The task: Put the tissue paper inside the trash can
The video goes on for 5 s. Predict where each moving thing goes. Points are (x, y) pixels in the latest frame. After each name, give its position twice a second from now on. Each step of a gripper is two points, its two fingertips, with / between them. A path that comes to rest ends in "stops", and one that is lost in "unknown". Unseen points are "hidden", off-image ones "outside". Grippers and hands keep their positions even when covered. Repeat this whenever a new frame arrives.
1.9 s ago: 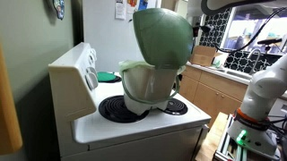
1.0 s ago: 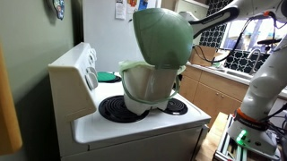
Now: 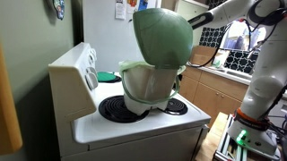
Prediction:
robot gripper: (148, 61)/(154, 64) (145, 68)/(152, 72) (144, 69)/(151, 73) (144, 71)/(151, 74) (143, 74)/(150, 77) (143, 76)/(150, 79) (143, 77)/(150, 80) (144, 77)/(149, 80) (145, 77)/(149, 80) stops

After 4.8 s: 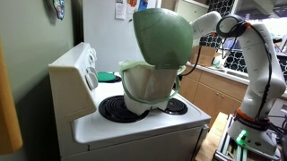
robot gripper: (145, 78)/(147, 79) (145, 78)/(147, 79) (145, 77)/(147, 78) (145, 77)/(147, 78) (145, 77)/(147, 78) (145, 77)/(147, 78) (145, 77)/(146, 78) (144, 75)/(146, 76) (144, 74)/(146, 74) (143, 72)/(145, 73) (142, 70)/(146, 72)

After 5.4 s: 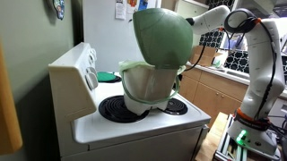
robot gripper: (141, 68)/(146, 70) (140, 61)/(146, 65) (142, 58)/(148, 61) (142, 61)/(149, 64) (142, 64)/(149, 68) (143, 67)/(150, 71) (143, 72)/(150, 75) (143, 76)/(150, 80) stops

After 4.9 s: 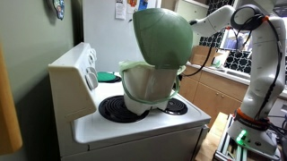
robot gripper: (143, 78)/(150, 81) (143, 78)/(150, 81) (143, 78)/(150, 81) (143, 77)/(150, 81) (143, 78)/(150, 81) (143, 79)/(150, 82) (145, 80)/(148, 82) (146, 80)/(147, 81) (145, 78)/(146, 79) (144, 73)/(145, 74) (143, 67)/(144, 68)

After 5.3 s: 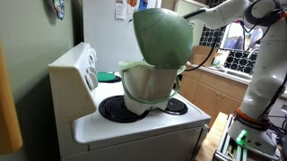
white tissue paper: hidden (142, 66) (139, 60) (136, 52) (139, 52) (143, 55) (148, 58) (151, 61) (153, 64) (154, 65) hidden
robot gripper: (142, 64)/(143, 65) (139, 52)/(141, 53) (139, 40)/(140, 41) (139, 29)/(141, 30) (143, 28)/(144, 29) (147, 33)/(149, 34) (152, 37)/(153, 38) (154, 40)/(156, 41) (157, 43)/(158, 44) (158, 44)/(159, 45) (157, 43)/(162, 45)

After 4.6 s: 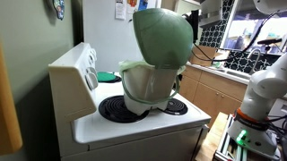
robot gripper: (158, 44)/(160, 45) (156, 43)/(162, 46) (156, 42)/(164, 47) (157, 43)/(165, 47) (159, 44)/(167, 48) (162, 44)/(170, 48) (164, 44)/(172, 48) (164, 45)/(172, 49) (162, 47)/(170, 51) (162, 54)/(170, 58) (162, 66)/(171, 70)

